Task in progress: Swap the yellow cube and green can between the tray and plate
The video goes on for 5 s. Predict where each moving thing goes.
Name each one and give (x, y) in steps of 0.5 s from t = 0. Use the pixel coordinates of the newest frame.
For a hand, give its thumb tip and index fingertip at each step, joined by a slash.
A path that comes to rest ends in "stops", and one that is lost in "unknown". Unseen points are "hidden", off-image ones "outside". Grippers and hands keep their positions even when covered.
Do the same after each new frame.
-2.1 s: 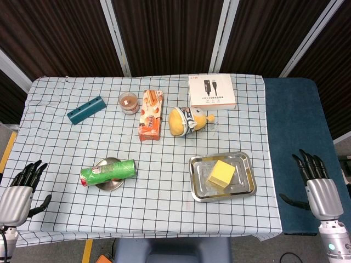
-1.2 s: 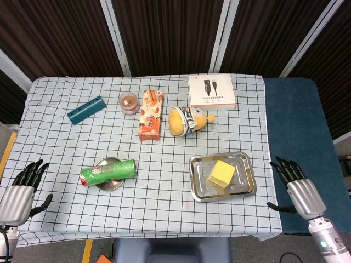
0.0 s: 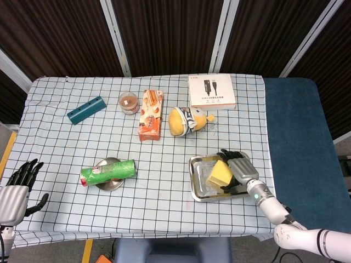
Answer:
yellow cube: (221, 174) (223, 172) (203, 160) (171, 157) (154, 158) (149, 161) stops
green can: (109, 173) (109, 173) (109, 173) (109, 173) (109, 173) (109, 173) (109, 173) (109, 173) (109, 172) (111, 169) (130, 175)
left hand: (47, 194)/(43, 163) (48, 194)/(43, 163) (49, 195)/(45, 164) (47, 195)/(43, 163) (47, 195)/(43, 163) (52, 195)/(49, 164) (70, 193)/(70, 162) (96, 189)/(101, 159) (109, 186)/(116, 159) (114, 179)/(118, 158) (129, 185)/(135, 164)
right hand: (221, 187)/(217, 153) (222, 181)/(221, 156) (200, 171)/(200, 144) (169, 168)/(165, 143) (162, 168)/(155, 136) (209, 175)/(206, 137) (259, 186)/(265, 147) (277, 196)/(290, 156) stops

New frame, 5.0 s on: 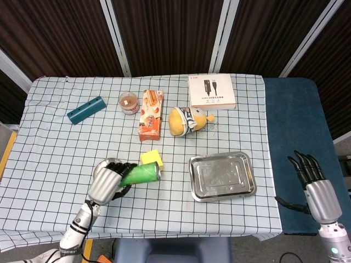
yellow cube: (151, 162) (150, 163) (150, 163) (150, 163) (150, 163) (150, 163) (147, 158) (142, 157) (130, 160) (112, 174) (109, 174)
green can: (132, 175) (152, 192) (162, 200) (159, 201) stops
left hand: (130, 186)/(137, 165) (149, 203)/(160, 182) (161, 210)/(173, 190) (155, 210)/(170, 187) (153, 187)/(167, 163) (160, 179)/(173, 155) (155, 171)/(165, 146) (148, 165)/(157, 141) (136, 168)/(143, 146) (117, 185)/(124, 161) (111, 185)/(118, 157)
right hand: (275, 198)/(288, 157) (281, 197)/(298, 156) (284, 197)/(301, 156) (283, 197)/(301, 156) (280, 199)/(295, 158) (279, 202)/(291, 160) (278, 203)/(289, 160) (276, 204)/(286, 162) (275, 205)/(284, 162) stops

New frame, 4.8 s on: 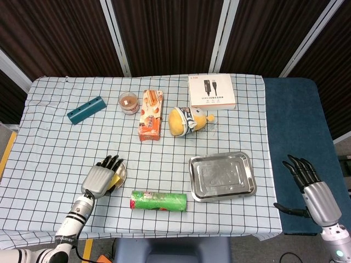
green can: (159, 201) (159, 201) (159, 201) (159, 201) (159, 201) (159, 201) (158, 200) (163, 192) (199, 170) (220, 170) (224, 176)
left hand: (115, 186)/(122, 159) (106, 182)/(113, 154) (71, 186)/(71, 157) (57, 187)/(54, 157) (56, 187)/(53, 158) (57, 188)/(55, 159) (57, 189)/(55, 160) (57, 190)/(55, 160) stops
right hand: (274, 204)/(282, 162) (273, 205)/(282, 163) (256, 206)/(256, 164) (219, 211)/(205, 172) (188, 218)/(170, 182) (170, 220)/(154, 189) (166, 213)/(157, 187) (169, 203)/(162, 179) (204, 183)/(202, 160) (224, 182)/(223, 160) (235, 187)/(229, 152)

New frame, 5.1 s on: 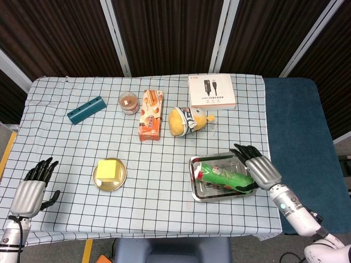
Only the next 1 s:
right hand: (236, 188)/(230, 150) (274, 184)/(287, 144) (280, 184)/(299, 146)

